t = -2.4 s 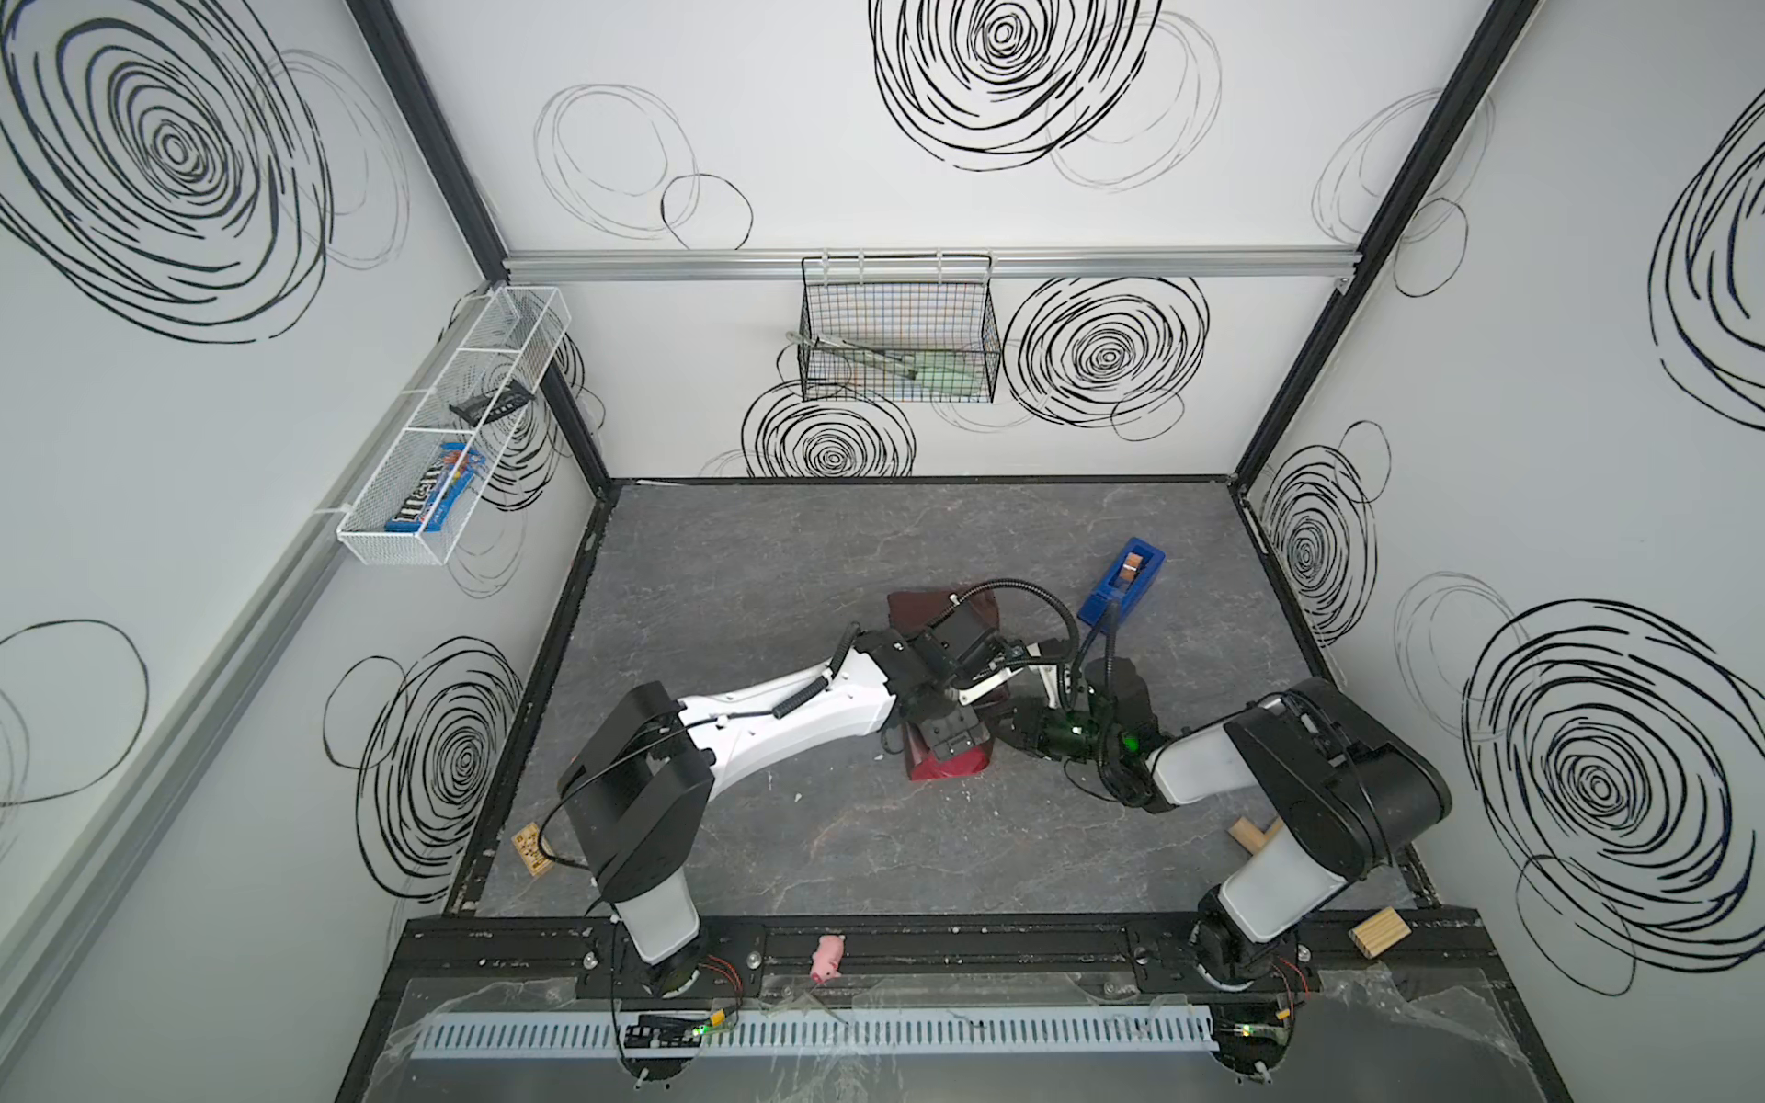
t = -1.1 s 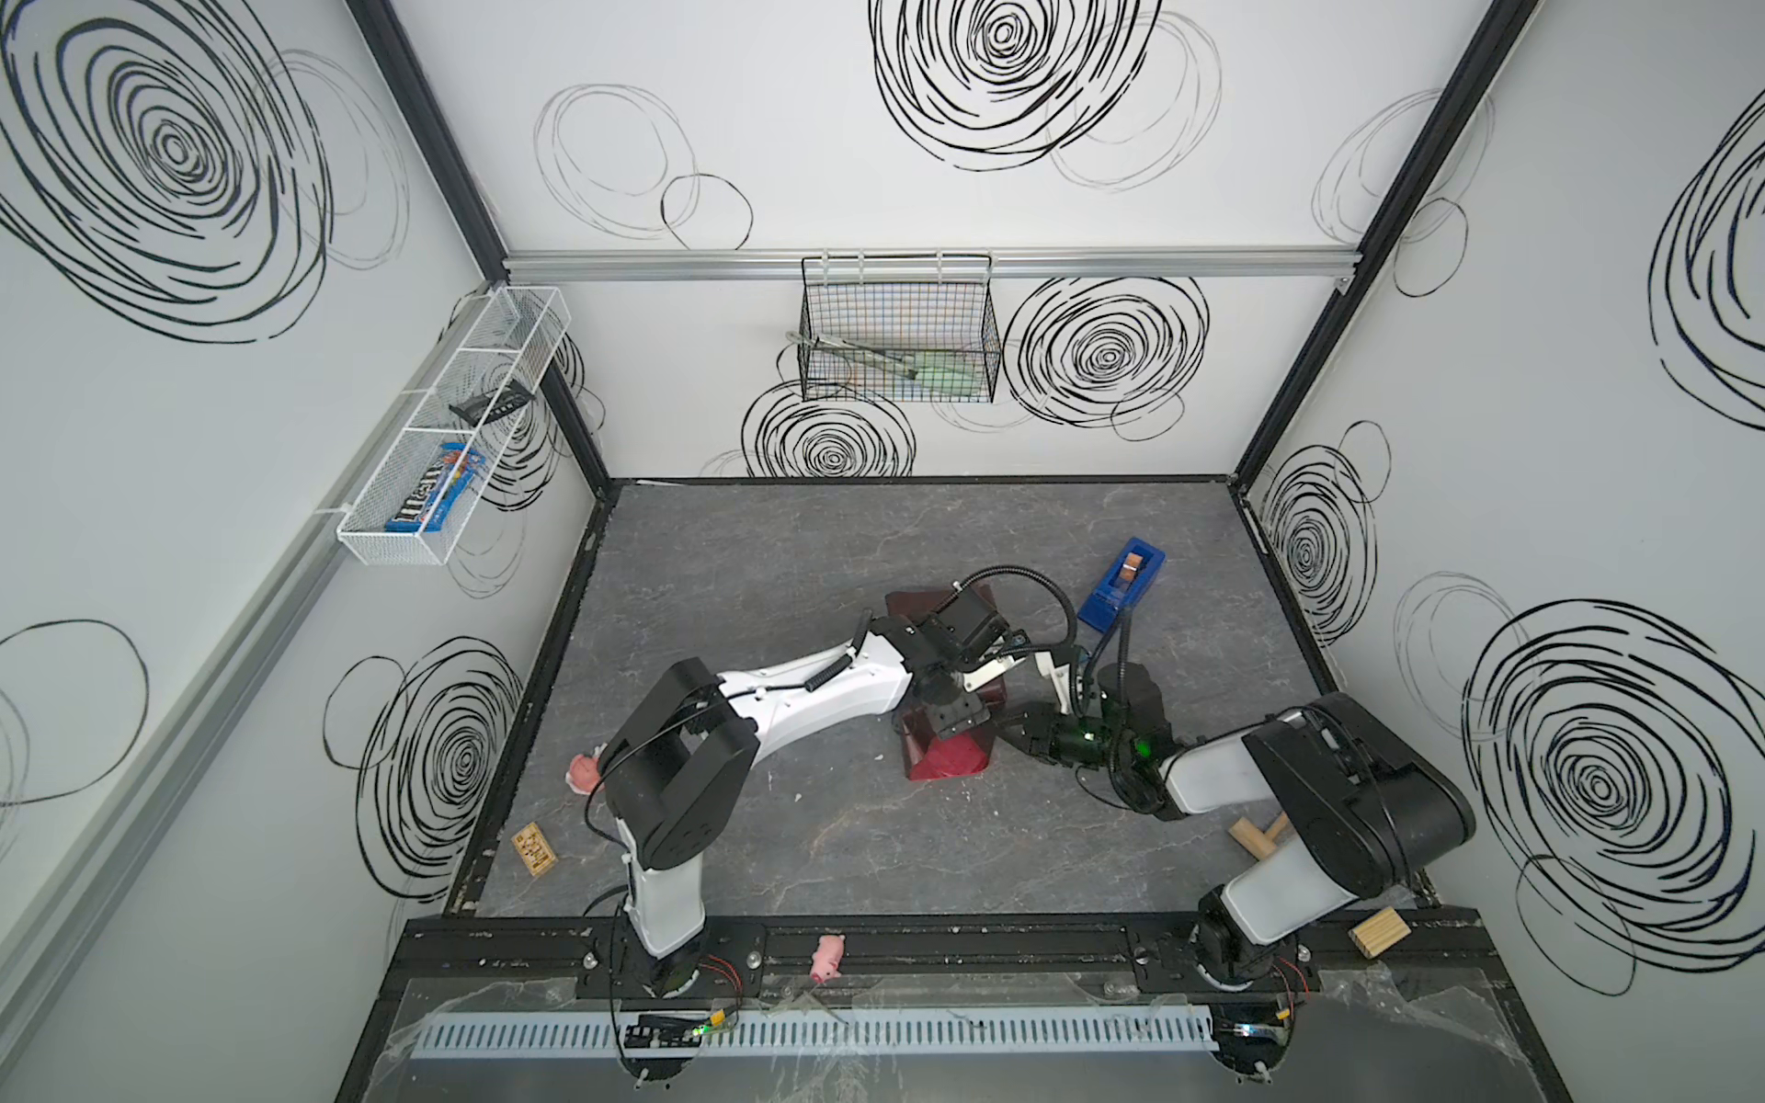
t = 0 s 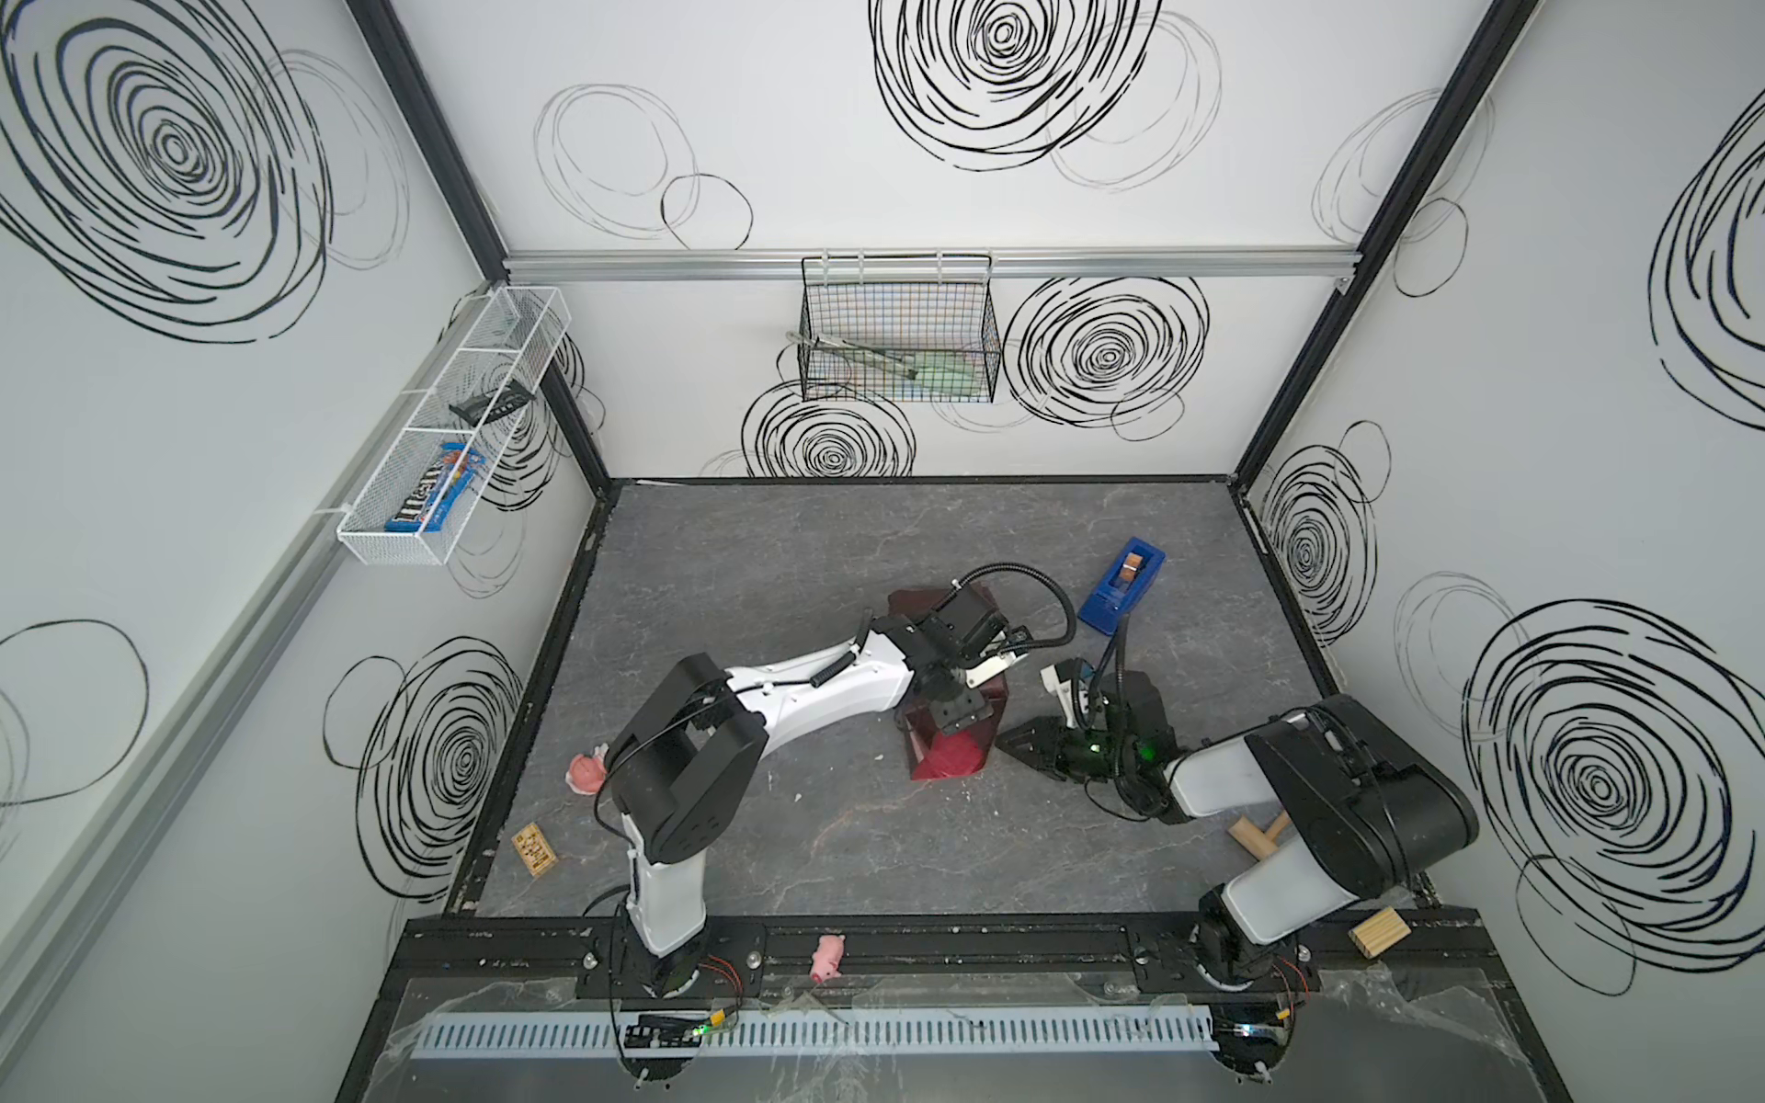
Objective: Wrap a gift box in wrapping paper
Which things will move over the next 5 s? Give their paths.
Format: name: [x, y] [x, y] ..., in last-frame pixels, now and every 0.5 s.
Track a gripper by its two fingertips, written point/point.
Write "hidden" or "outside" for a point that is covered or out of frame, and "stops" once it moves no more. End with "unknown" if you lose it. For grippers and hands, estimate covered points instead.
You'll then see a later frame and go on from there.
left gripper: [949, 720]/[971, 711] [949, 720]/[971, 711] [949, 720]/[971, 711] [934, 720]/[949, 711] [916, 720]/[921, 711] [898, 733]/[896, 725] [894, 751]/[894, 746] [909, 764]/[909, 758] [929, 749]/[929, 743] [943, 735]/[943, 729] [949, 727]/[949, 720]

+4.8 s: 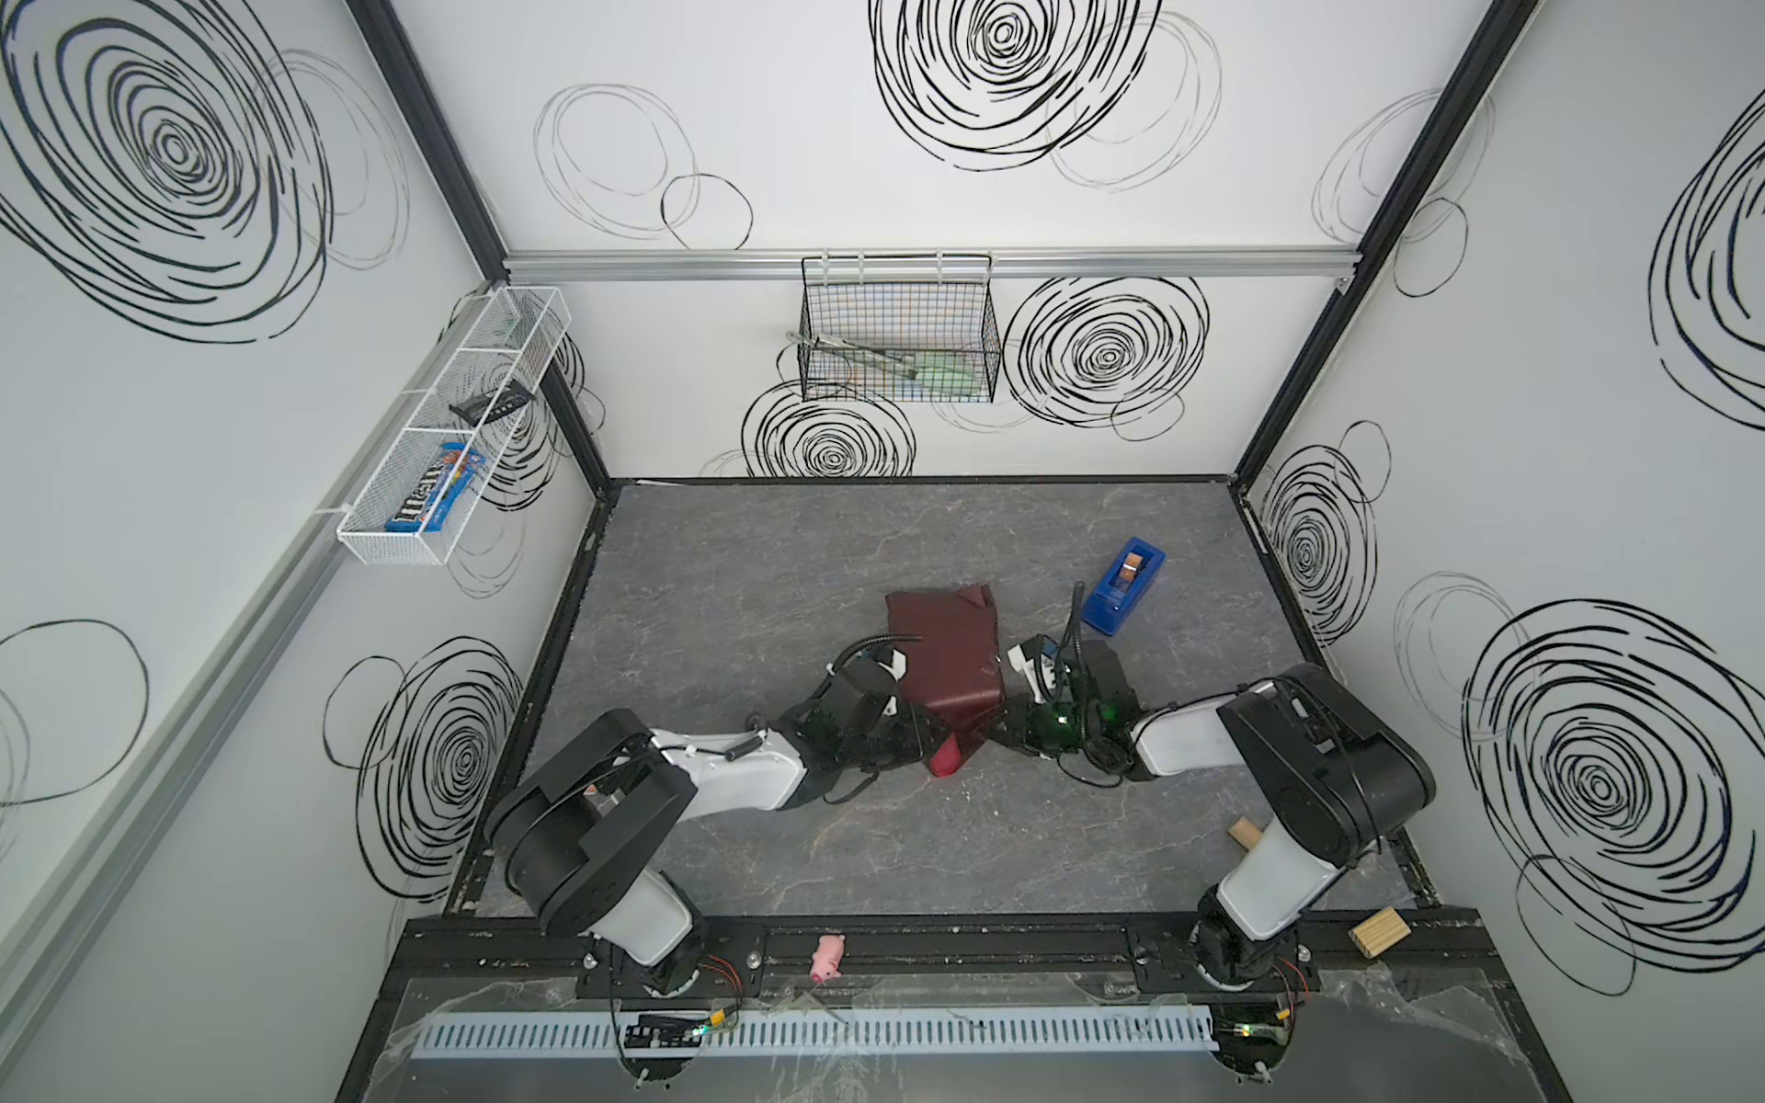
left gripper: [952, 728]/[952, 722] [945, 725]/[945, 717] [918, 741]/[917, 734] [895, 766]/[894, 761] [918, 756]/[918, 751] [936, 744]/[936, 738] [947, 735]/[946, 729] [923, 741]/[921, 734] [899, 747]/[896, 739] [903, 761]/[902, 753] [916, 760]/[916, 753]

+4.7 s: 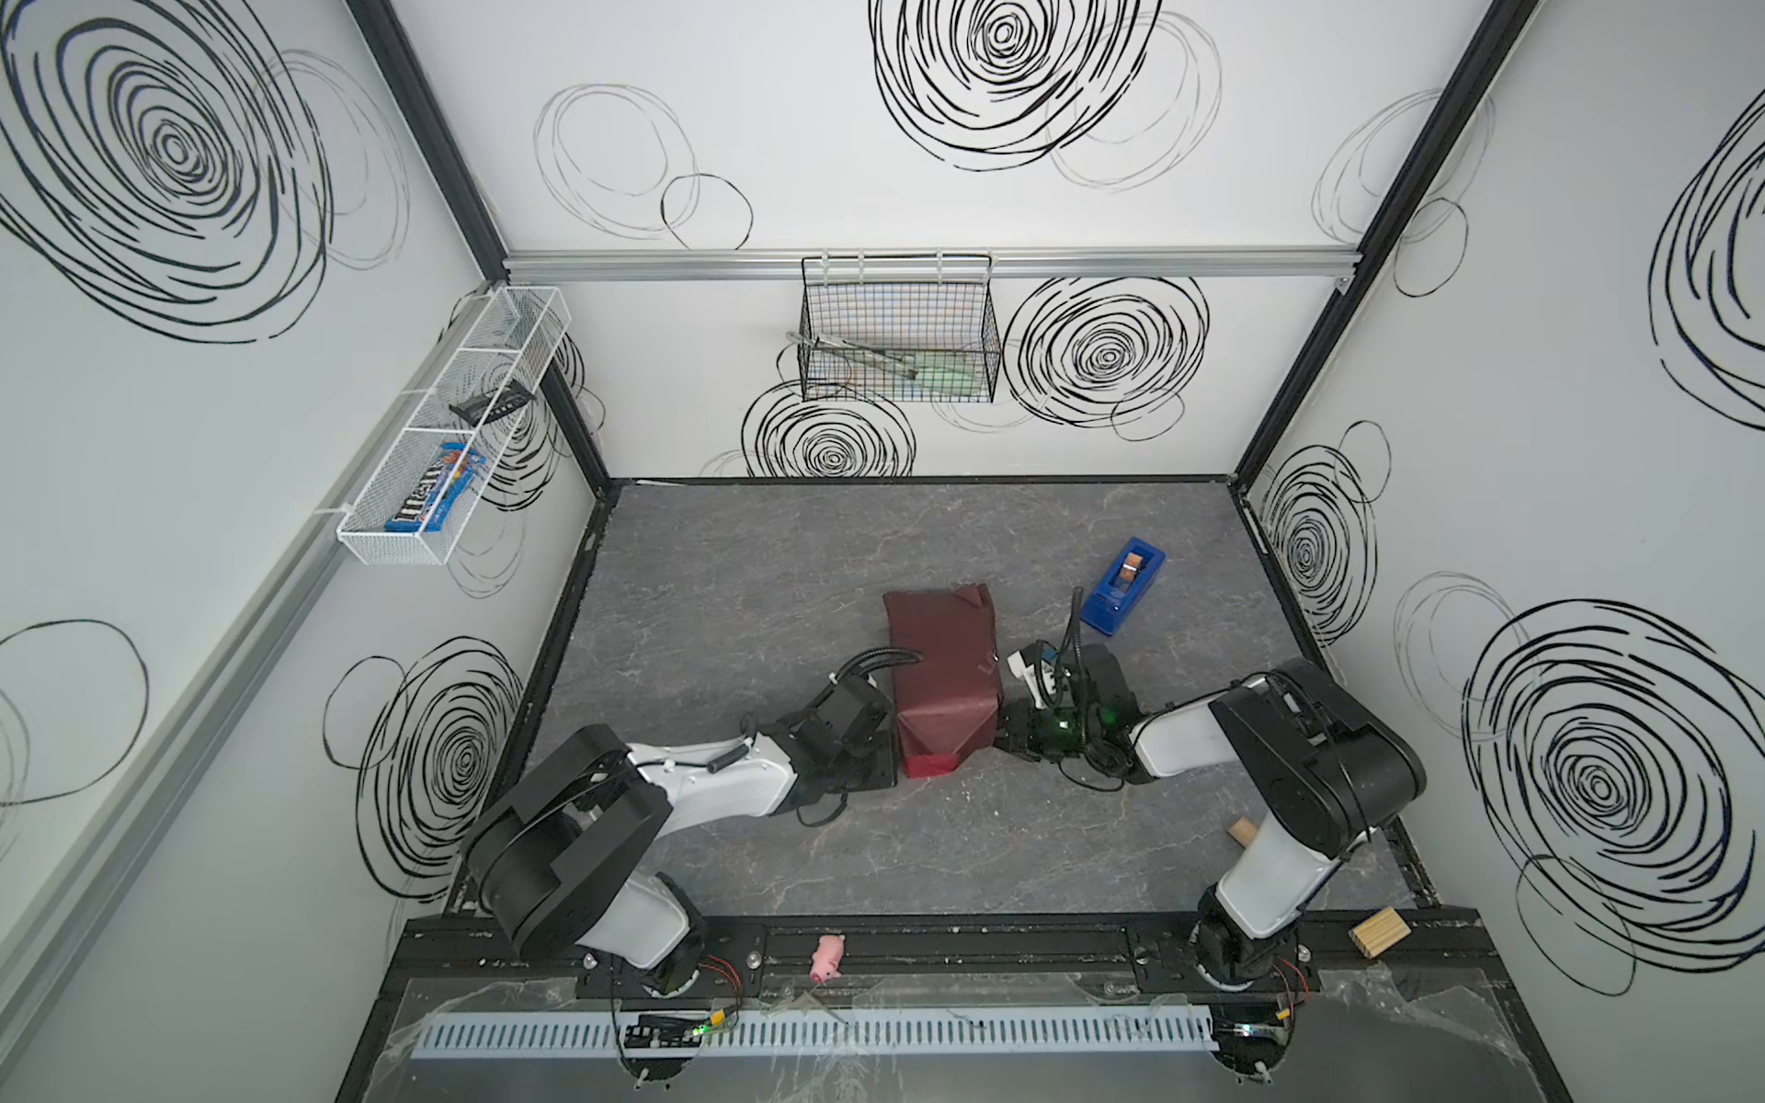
left gripper: [905, 767]/[905, 758] [924, 756]/[924, 750] [935, 742]/[935, 736] [938, 736]/[938, 731] stops

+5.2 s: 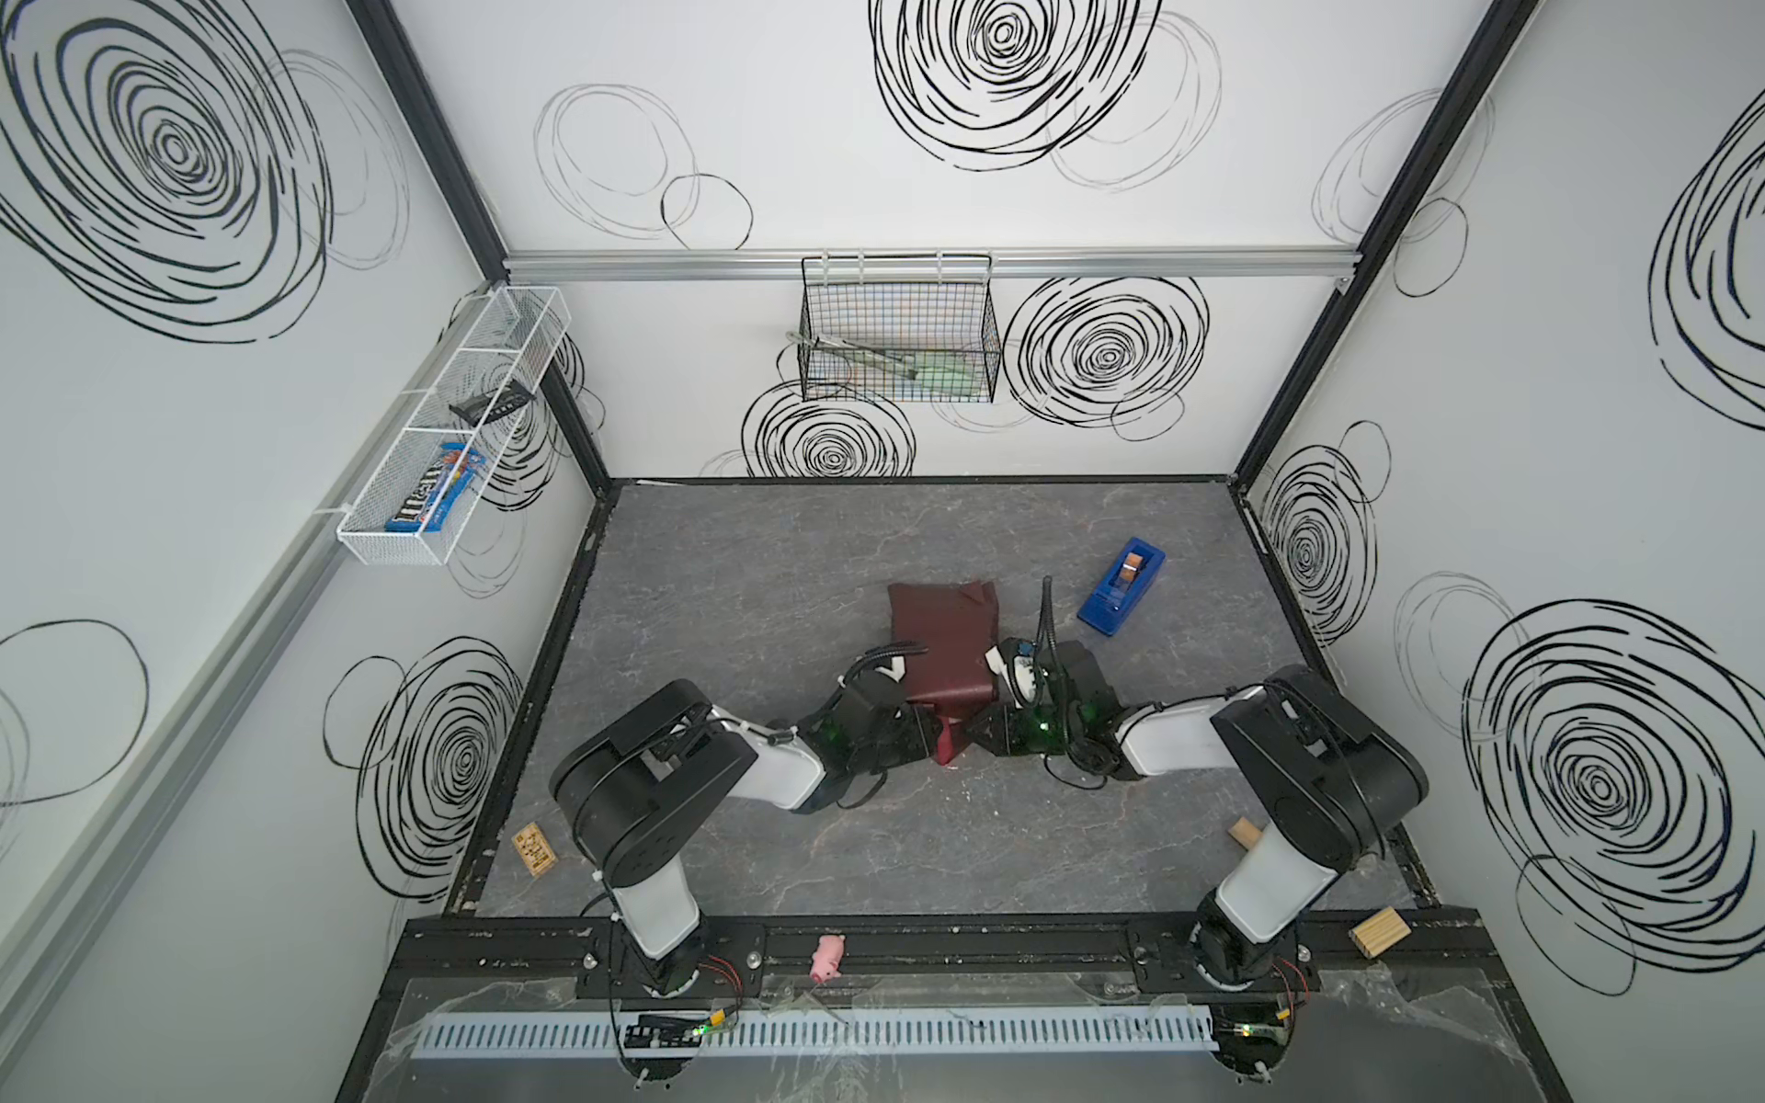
left gripper: [940, 728]/[940, 722] [940, 722]/[940, 717] [939, 725]/[939, 719] [938, 727]/[938, 722] [942, 733]/[942, 727] [948, 740]/[948, 733] [954, 747]/[954, 739] [952, 747]/[949, 739] [918, 774]/[918, 766] [916, 769]/[916, 761] [928, 753]/[928, 745]

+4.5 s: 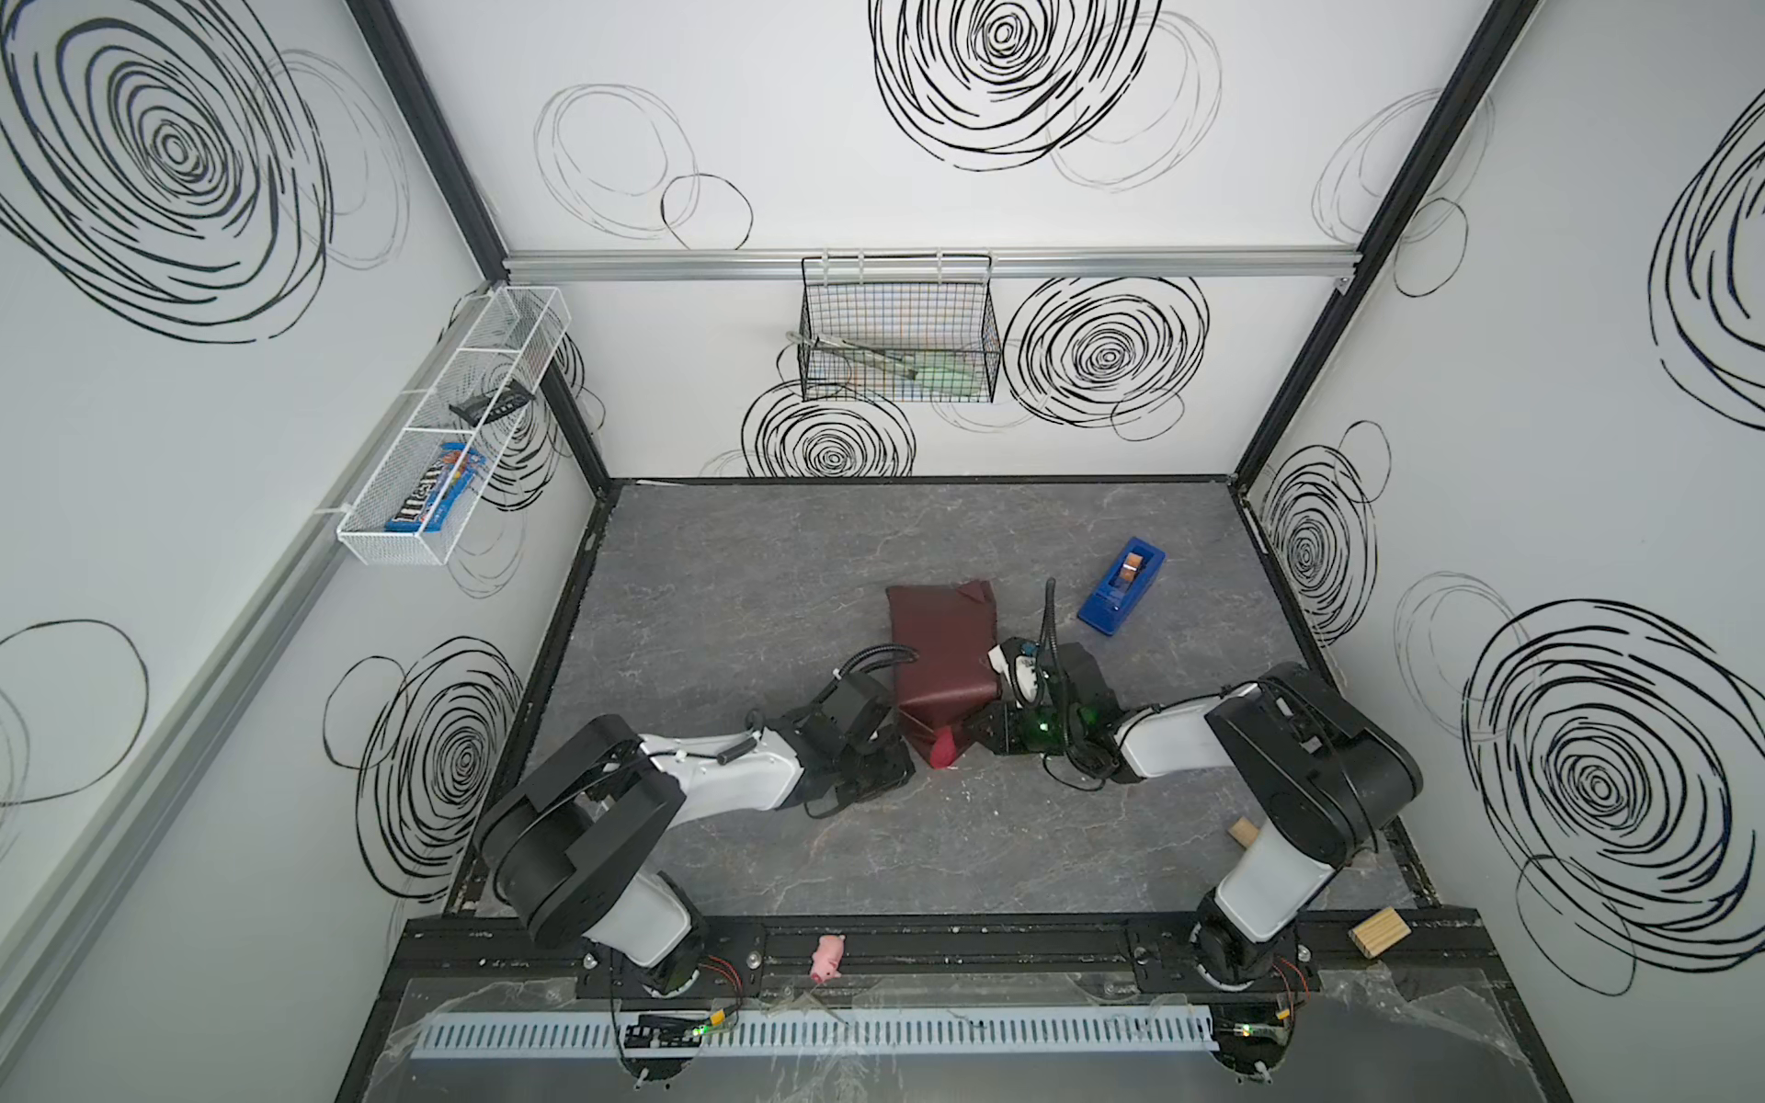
left gripper: [916, 769]/[916, 761] [928, 753]/[928, 745] [940, 736]/[940, 728] stops
right gripper: [962, 725]/[962, 731] [964, 727]/[964, 732] [965, 728]/[965, 733] [967, 729]/[967, 735] [968, 731]/[968, 736] [965, 733]/[965, 739] [968, 745]/[968, 750] [954, 764]/[954, 770] [942, 780]/[942, 785] stops

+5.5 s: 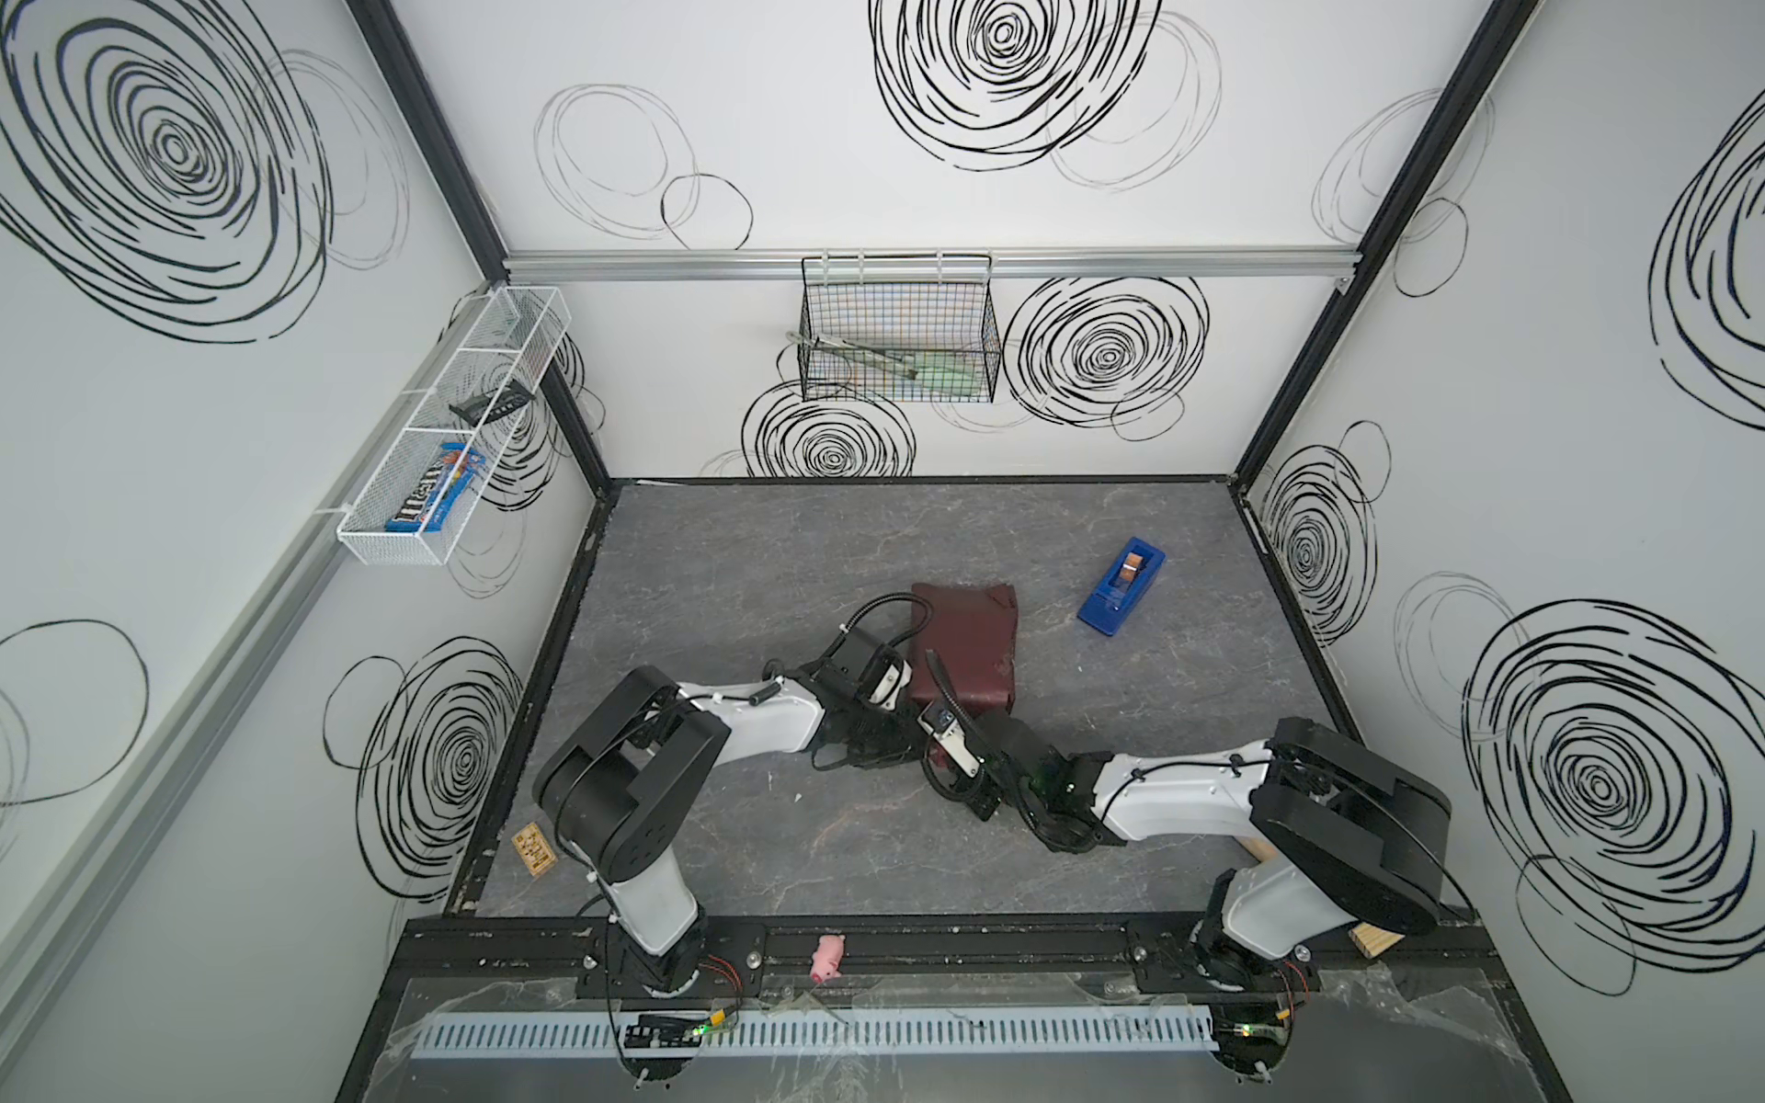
left gripper: [935, 733]/[935, 725] [917, 738]/[917, 730] [898, 743]/[898, 734] [888, 742]/[886, 734] [899, 731]/[899, 722] [892, 718]/[892, 709] [873, 708]/[873, 700] stops
right gripper: [929, 767]/[929, 775] [933, 763]/[933, 771] [936, 760]/[936, 768] [952, 750]/[953, 758] [983, 714]/[986, 722] [962, 697]/[964, 705] [944, 679]/[947, 687] [943, 695]/[946, 703] [941, 710]/[944, 719] stops

